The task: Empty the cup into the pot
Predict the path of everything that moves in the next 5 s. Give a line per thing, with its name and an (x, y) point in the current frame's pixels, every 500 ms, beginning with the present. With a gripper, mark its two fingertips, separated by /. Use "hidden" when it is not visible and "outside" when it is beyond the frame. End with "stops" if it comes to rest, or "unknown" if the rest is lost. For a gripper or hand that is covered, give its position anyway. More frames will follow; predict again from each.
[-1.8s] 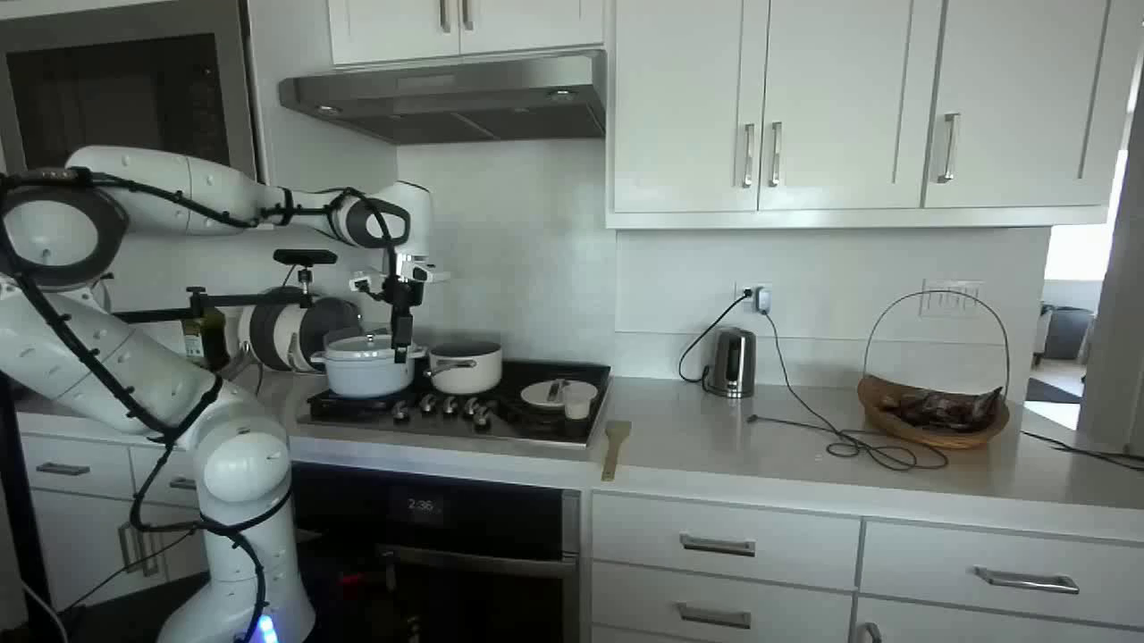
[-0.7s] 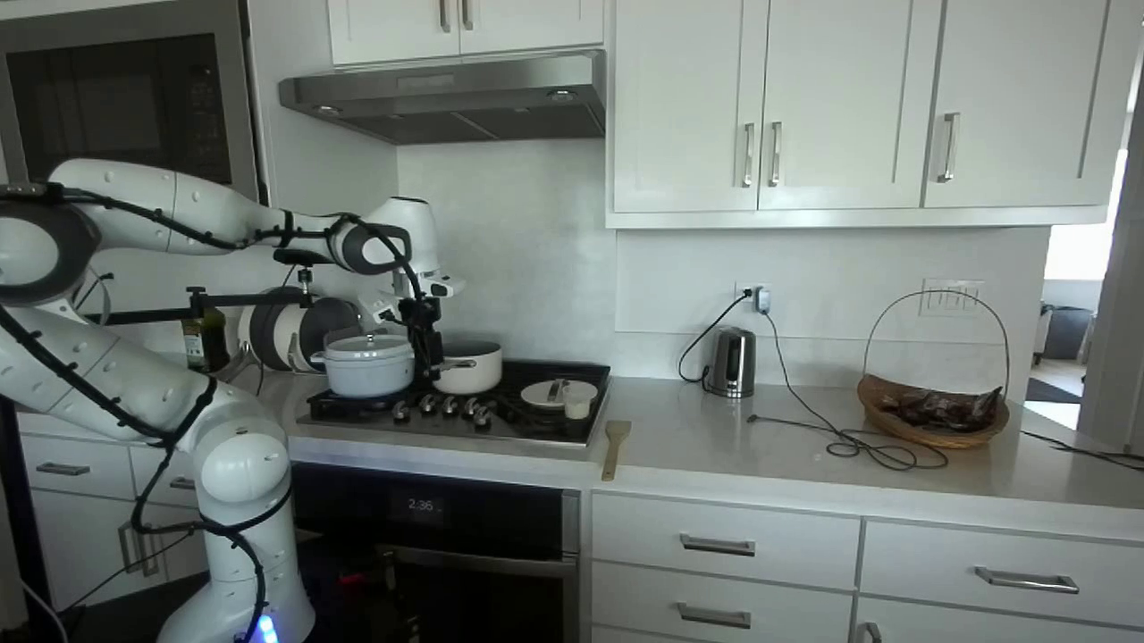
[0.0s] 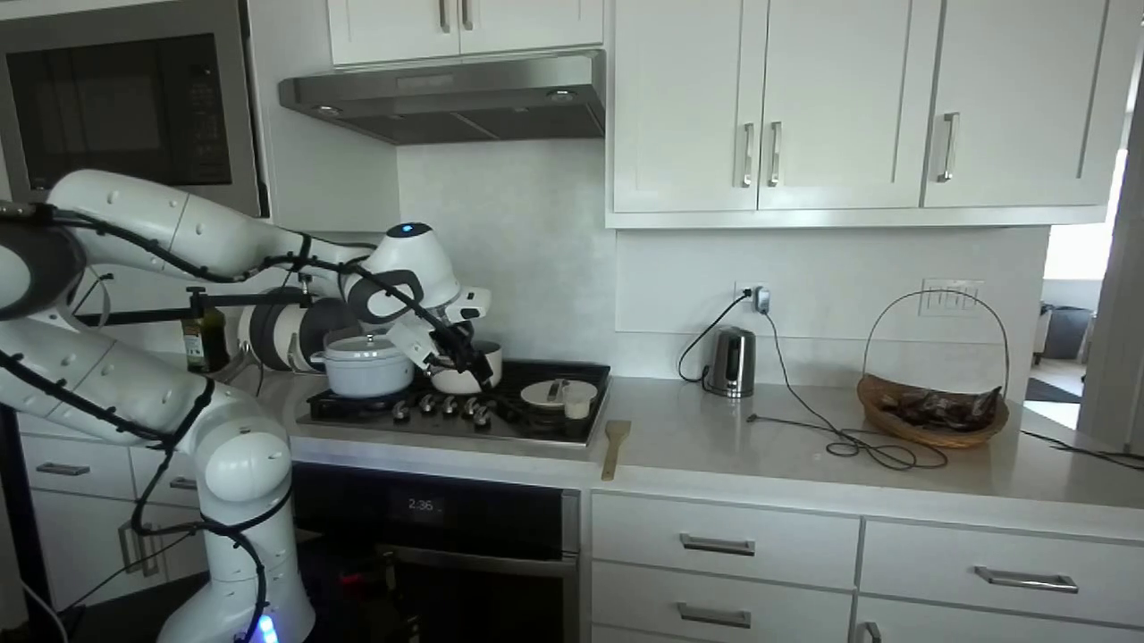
gripper: (487, 388)/(464, 372) (502, 379)/(474, 366) (516, 361)/(486, 351) (522, 357)/(491, 348) (522, 357)/(492, 348) (547, 344)/(517, 335) (578, 351)/(548, 344) (608, 352)/(577, 347) (614, 376)/(582, 371) (627, 367)/(592, 360) (624, 387)/(588, 379)

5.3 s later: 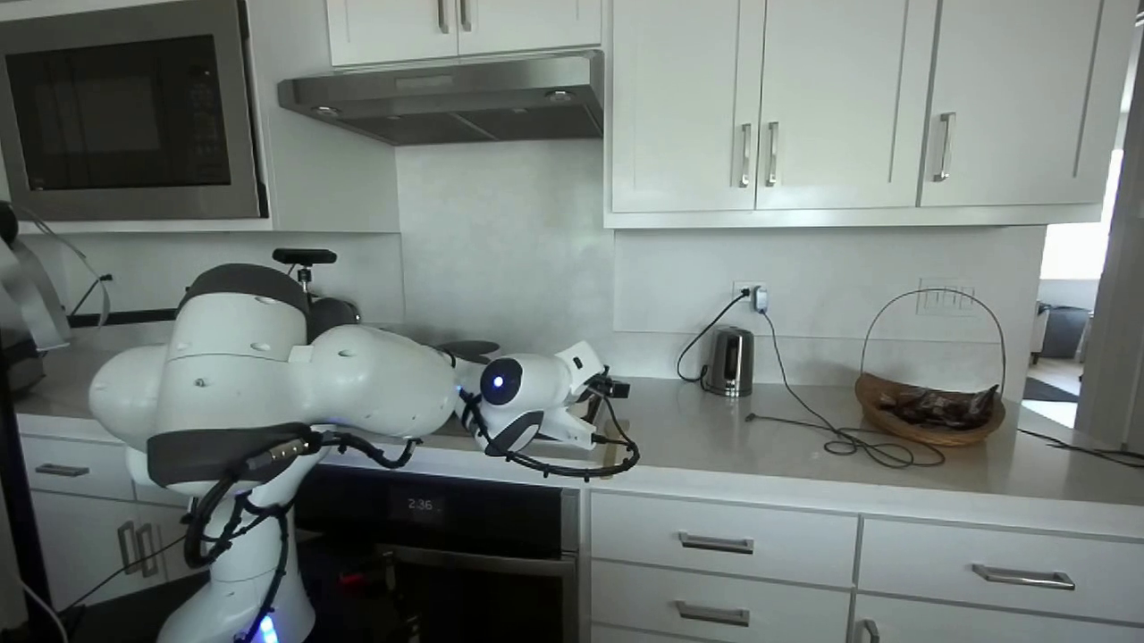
gripper: (622, 386)/(587, 379) (619, 389)/(583, 382) (583, 396)/(547, 398) (585, 392)/(549, 398) (577, 388)/(543, 395) (581, 384)/(547, 390) (592, 387)/(558, 393) (596, 394)/(561, 398) stops

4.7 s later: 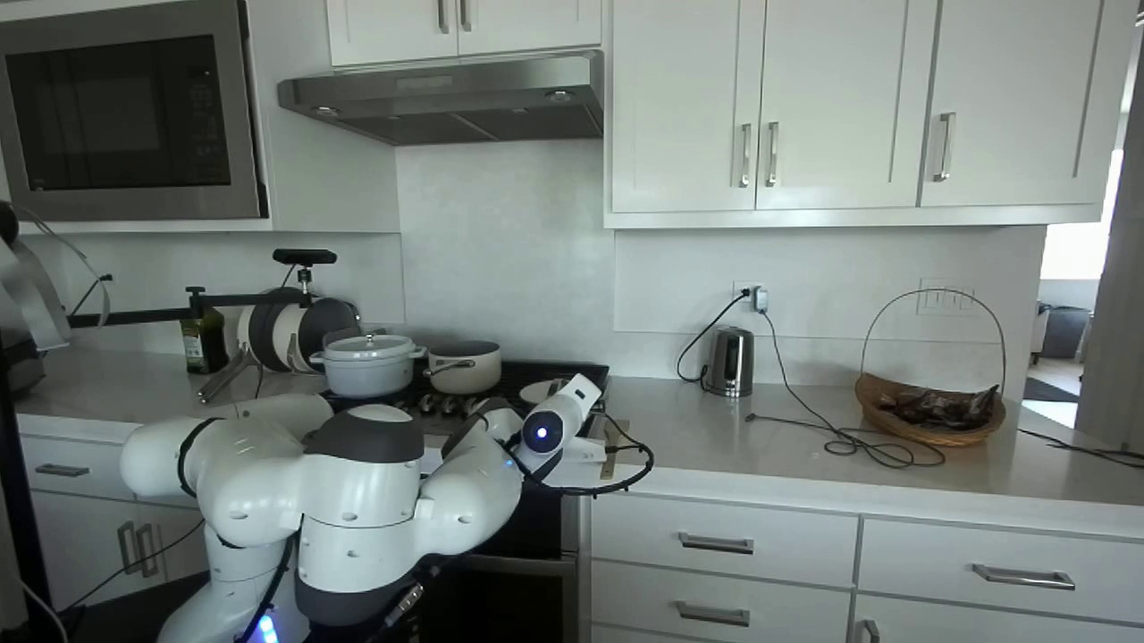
small white cup: hidden hidden hidden (579, 397) (576, 394) (568, 389) (554, 380) (542, 367) (532, 356) (523, 346) (512, 338)
gripper: (593, 399)/(567, 401) (590, 399)/(568, 400) (587, 397)/(566, 400) (582, 395)/(562, 400) (573, 392)/(553, 398) (565, 380)/(545, 387) (556, 372)/(536, 380) (541, 361)/(523, 370) (529, 353)/(511, 363) (522, 343)/(505, 354) (514, 341)/(498, 353)

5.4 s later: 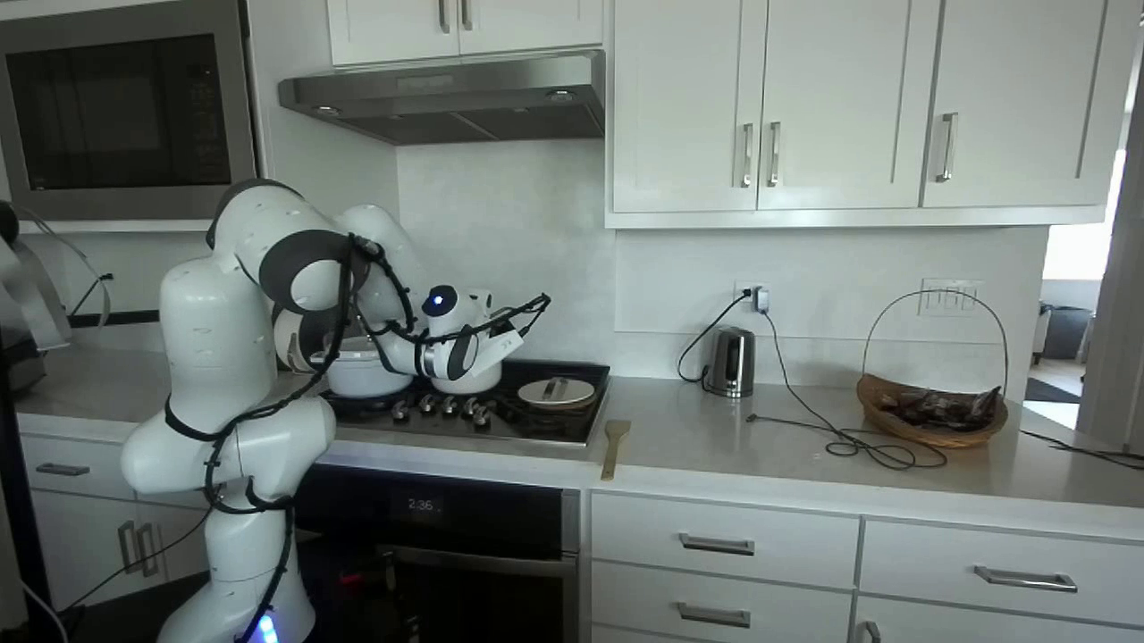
small white cup: (502, 332) (496, 331) (495, 333) (497, 337) (500, 341) (493, 334) (469, 324) (455, 314) (460, 309) (471, 307) (475, 307)
gripper: (504, 339)/(489, 351) (499, 342)/(483, 354) (497, 343)/(482, 356) (507, 344)/(494, 358) (512, 342)/(500, 357) (508, 328)/(496, 344) (482, 320)/(471, 337) (463, 311)/(454, 329) (477, 298)/(469, 316) (486, 302)/(478, 320) (489, 302)/(483, 320)

